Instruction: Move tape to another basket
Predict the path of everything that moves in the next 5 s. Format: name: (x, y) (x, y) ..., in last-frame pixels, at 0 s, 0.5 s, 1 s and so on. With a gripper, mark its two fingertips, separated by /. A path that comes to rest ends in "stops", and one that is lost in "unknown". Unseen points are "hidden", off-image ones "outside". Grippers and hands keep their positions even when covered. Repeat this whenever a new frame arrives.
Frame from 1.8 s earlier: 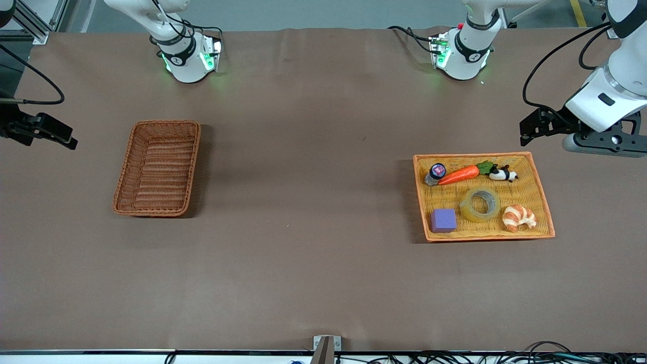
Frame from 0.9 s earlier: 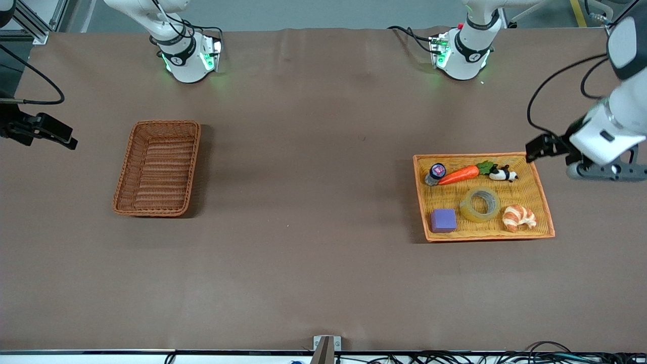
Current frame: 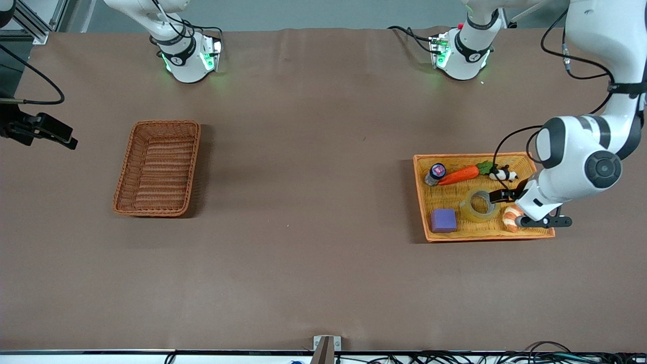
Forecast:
yellowish tape roll: (480, 204) (480, 204) (480, 204) (482, 206) (402, 192) (337, 185) (301, 187) (295, 193) stops
robot's left gripper: (494, 201)/(523, 200) (484, 202)/(506, 201) (487, 205)/(495, 205) (493, 207)/(500, 206) (421, 193)/(428, 193) (344, 180)/(350, 180) (308, 185)/(314, 184) (298, 193)/(311, 190) (325, 199)/(355, 189) (407, 194)/(443, 189) (475, 151)/(514, 154)
robot's right gripper: (33, 141)/(73, 145) (33, 141)/(73, 145) (33, 141)/(73, 145) (33, 141)/(73, 145) (34, 142)/(74, 145) (36, 143)/(76, 146) (36, 143)/(76, 147) (36, 143)/(76, 147) (77, 153)/(116, 152) (207, 175)/(239, 172) (266, 188)/(293, 185)

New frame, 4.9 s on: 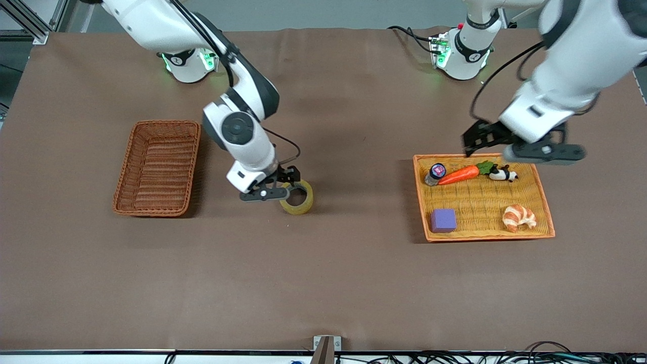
yellowish tape roll: (296, 196) (296, 196) (296, 196) (281, 194) (222, 185) (163, 177) (149, 172) (160, 170) stops
robot's left gripper: (463, 157)/(502, 158) (505, 141)/(545, 146) (517, 146)/(559, 150) (514, 148)/(556, 153) (514, 148)/(556, 153) (518, 150)/(560, 154) (519, 154)/(561, 158) stops
robot's right gripper: (263, 186)/(291, 183) (270, 196)/(296, 193) (272, 199)/(293, 196) (277, 200)/(283, 199) (218, 193)/(225, 193) (129, 179)/(136, 179) (134, 169)/(141, 169) (145, 169)/(151, 169) (138, 170)/(158, 169) (85, 168)/(118, 168) (38, 151)/(78, 152)

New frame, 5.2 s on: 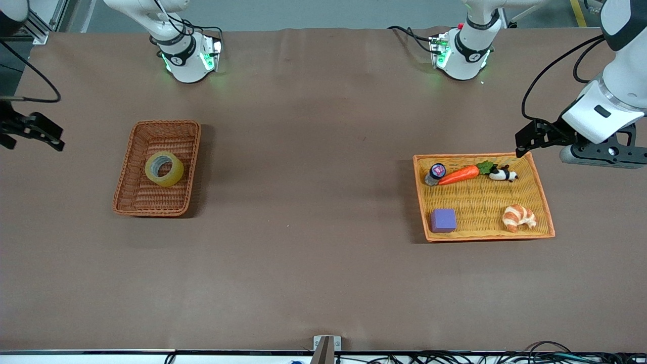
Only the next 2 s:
robot's right gripper: (16, 145)/(60, 147) (15, 130)/(58, 132) stops

